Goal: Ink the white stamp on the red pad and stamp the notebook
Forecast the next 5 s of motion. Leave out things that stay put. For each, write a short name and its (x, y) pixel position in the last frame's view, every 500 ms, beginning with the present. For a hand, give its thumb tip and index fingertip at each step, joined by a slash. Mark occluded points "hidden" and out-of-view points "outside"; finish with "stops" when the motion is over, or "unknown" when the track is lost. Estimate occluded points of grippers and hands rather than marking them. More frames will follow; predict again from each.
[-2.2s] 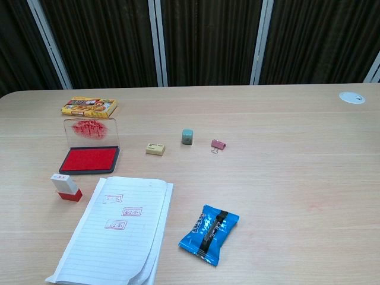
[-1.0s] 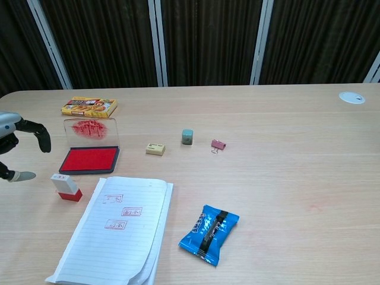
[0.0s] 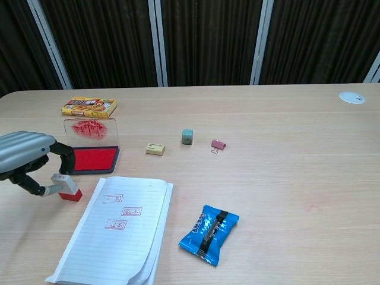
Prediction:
white stamp with red base: (67, 188) (67, 187) (68, 186) (70, 166) (74, 139) (76, 146) (78, 152) (78, 154) (85, 157) (99, 162) (88, 227)
five-fingered robot hand: (61, 188)/(65, 173) (62, 185)/(64, 174) (63, 184)/(63, 175) (66, 163)/(64, 154) (71, 136)/(68, 127) (74, 141)/(71, 134) (76, 148)/(73, 141) (76, 153)/(73, 145) (83, 156)/(81, 146) (94, 160)/(95, 148) (83, 226)/(87, 212)

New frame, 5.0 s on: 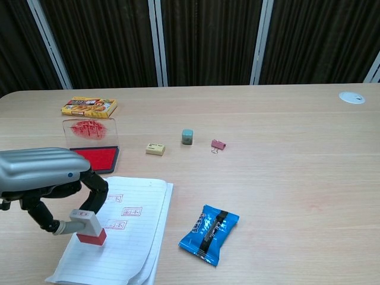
white stamp with red base: (88, 227) (99, 235) (100, 248) (99, 252) (97, 256) (99, 242) (81, 184) (62, 185) (64, 190) stops
five-fingered robot hand: (83, 226)/(87, 212) (93, 235)/(97, 221) (95, 249)/(99, 235) (94, 255)/(98, 240) (93, 261)/(97, 245) (93, 246)/(97, 230) (77, 186)/(79, 172) (59, 186)/(59, 173) (61, 192)/(61, 178) (59, 188)/(65, 177) (58, 192)/(67, 177)

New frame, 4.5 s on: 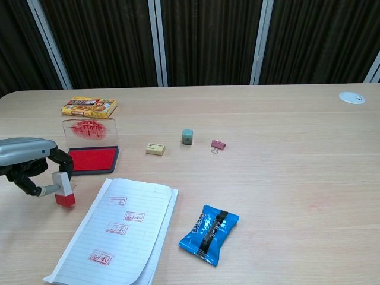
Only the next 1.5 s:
white stamp with red base: (64, 189) (64, 191) (59, 197) (58, 198)
five-fingered robot hand: (59, 188)/(65, 177) (58, 192)/(67, 177) (50, 194)/(62, 182) (32, 171)/(59, 129)

